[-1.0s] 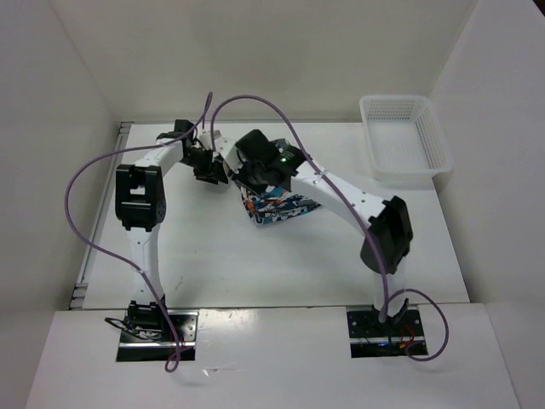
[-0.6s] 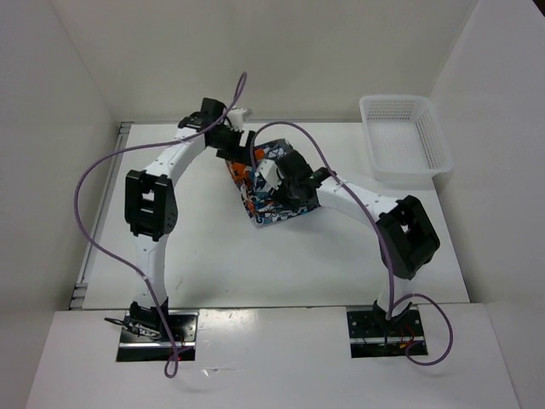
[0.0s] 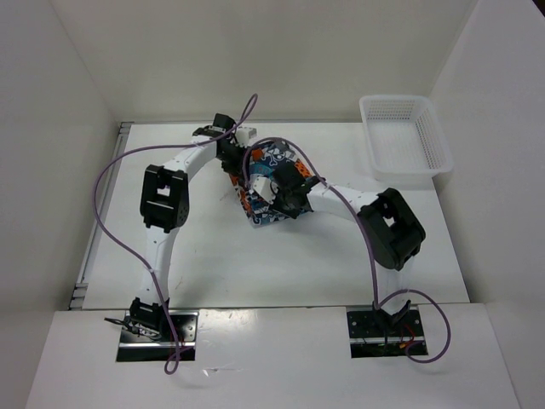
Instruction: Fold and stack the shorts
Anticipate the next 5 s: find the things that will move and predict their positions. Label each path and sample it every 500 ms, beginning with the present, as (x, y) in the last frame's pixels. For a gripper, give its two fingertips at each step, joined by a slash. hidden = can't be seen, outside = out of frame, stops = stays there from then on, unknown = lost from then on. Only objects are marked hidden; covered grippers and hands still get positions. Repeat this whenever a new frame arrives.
patterned orange and blue shorts: (272, 185) (272, 192) (272, 198) (272, 199) (272, 199) (275, 198) (277, 196) (274, 199) stops
robot's left gripper: (244, 178)/(249, 179) (243, 172)/(251, 174) (234, 174)/(251, 179) (238, 196)/(253, 201) (238, 207)/(255, 213) (251, 211)/(254, 212) (250, 217)/(250, 217) (244, 228)/(247, 229) (232, 186)/(248, 189) (240, 190)/(251, 192) (246, 186)/(246, 186)
robot's right gripper: (286, 212)/(286, 211) (269, 240)/(270, 236) (270, 157)/(281, 143) (290, 173)/(302, 165) (286, 168)/(298, 161) (288, 168)/(299, 162) (297, 161)/(297, 161) (294, 161)/(297, 160) (287, 163)/(304, 155) (307, 226)/(320, 215) (309, 227)/(310, 226)

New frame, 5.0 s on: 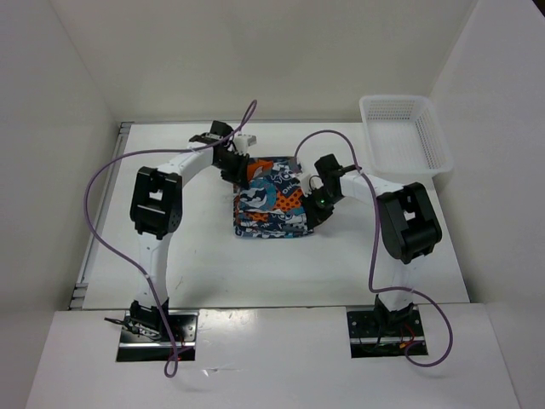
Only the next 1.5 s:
robot's left gripper: (247, 187)/(247, 187) (228, 172)/(246, 176) (132, 138)/(161, 138) (120, 173)/(150, 170)
robot's right gripper: (309, 227)/(309, 227) (302, 206)/(316, 189) (385, 121)/(419, 115) (398, 142)/(434, 140)

